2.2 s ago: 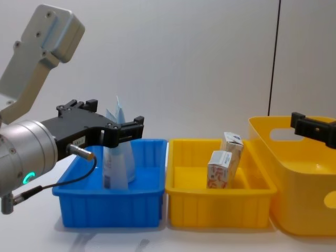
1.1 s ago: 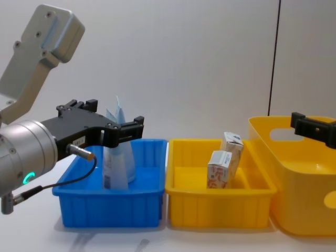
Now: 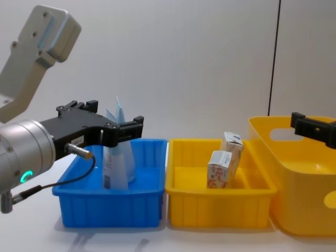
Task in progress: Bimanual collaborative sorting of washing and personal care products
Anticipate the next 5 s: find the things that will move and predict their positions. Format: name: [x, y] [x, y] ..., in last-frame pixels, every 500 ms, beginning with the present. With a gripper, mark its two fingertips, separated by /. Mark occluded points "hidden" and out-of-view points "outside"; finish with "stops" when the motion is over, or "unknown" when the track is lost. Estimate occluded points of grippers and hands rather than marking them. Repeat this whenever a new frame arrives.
blue and white cleanser tube: [115, 156] [115, 156] [115, 156] [115, 156] [115, 156] [115, 156] [116, 154] [116, 153] [124, 125] [147, 93] [184, 87]
left gripper: [93, 107]/[140, 124] [90, 121]/[135, 137] [89, 134]/[133, 148] [97, 138]/[138, 150] [95, 139]/[137, 148] [97, 140]/[135, 147] [104, 140]/[131, 146] [110, 141]/[126, 144] [121, 110]/[133, 113] [143, 79]/[155, 81] [181, 72]/[193, 72]

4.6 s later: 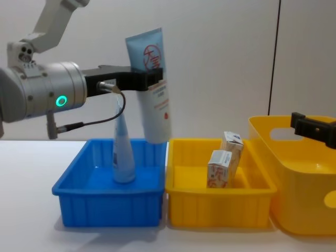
blue and white cleanser tube: [152, 87] [188, 87] [206, 91] [212, 92] [213, 92] [214, 92] [214, 92] [212, 92] [209, 91] [214, 89] [226, 84]
left gripper: [148, 72]/[160, 75] [185, 73]/[197, 73] [203, 76]/[216, 76] [209, 77]/[221, 76] [210, 77]/[223, 77] [211, 77]/[223, 77] [211, 77]/[223, 77] [210, 77]/[223, 76] [209, 76]/[223, 76] [206, 76]/[227, 76] [202, 76]/[234, 77]
right gripper: [295, 121]/[335, 111] [294, 121]/[335, 111] [290, 121]/[333, 111] [272, 116]/[317, 108] [244, 113]/[286, 103] [216, 126]/[255, 112] [195, 130]/[232, 115] [186, 124]/[218, 111] [187, 118]/[210, 108] [195, 114]/[214, 105] [210, 107]/[230, 100]

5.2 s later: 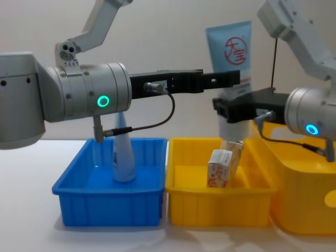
blue and white cleanser tube: [232, 82] [274, 67] [316, 53] [329, 66] [334, 86] [335, 97] [332, 118] [319, 157] [313, 175] stops
left gripper: [200, 76]/[237, 77] [200, 76]/[237, 77] [200, 76]/[237, 77] [200, 76]/[237, 77] [200, 76]/[237, 77] [200, 76]/[237, 77] [200, 76]/[237, 77] [200, 76]/[237, 77] [200, 76]/[237, 77] [196, 78]/[233, 81] [188, 83]/[226, 88]
right gripper: [216, 105]/[236, 98] [259, 91]/[278, 84] [301, 76]/[321, 71] [314, 87]/[332, 83] [320, 105]/[335, 101] [320, 114]/[335, 111] [311, 117]/[335, 113] [303, 117]/[335, 113] [300, 111]/[335, 108] [297, 91]/[335, 89] [293, 64]/[335, 64]

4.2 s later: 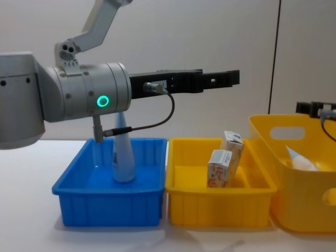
left gripper: [200, 76]/[237, 77] [193, 80]/[230, 84] [185, 85]/[223, 90] [162, 95]/[202, 104] [129, 104]/[173, 118] [102, 106]/[148, 124] [96, 106]/[143, 125] [93, 106]/[140, 125] stops
right gripper: [299, 108]/[335, 104] [296, 81]/[335, 79] [292, 53]/[335, 53] [294, 58]/[335, 56] [297, 87]/[335, 81] [294, 113]/[335, 104] [292, 118]/[335, 109] [277, 124]/[322, 114] [246, 134]/[292, 123] [225, 148]/[271, 137] [210, 160]/[256, 149]

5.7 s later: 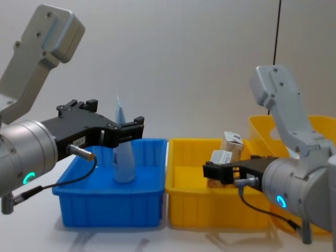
white carton with orange pattern: [219, 177] [219, 177] [219, 177] [219, 177] [219, 177] [217, 169] [216, 128] [248, 81] [277, 84] [305, 99] [332, 114]
right gripper: [206, 170]/[254, 161] [200, 171]/[248, 163] [197, 171]/[245, 163] [198, 174]/[241, 167] [203, 176]/[232, 171] [205, 167]/[229, 164] [207, 123]/[230, 120] [239, 72]/[262, 70] [269, 73]/[289, 71] [297, 86]/[312, 85] [324, 100]/[335, 99]

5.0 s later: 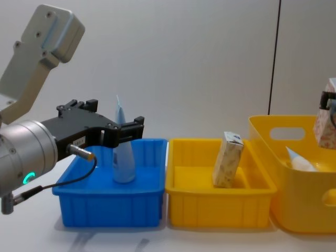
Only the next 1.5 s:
white carton with orange pattern: [332, 114] [331, 133] [331, 184] [330, 184]
right gripper: [324, 100]/[335, 99] [320, 106]/[335, 105] [310, 106]/[335, 104] [307, 103]/[335, 101]

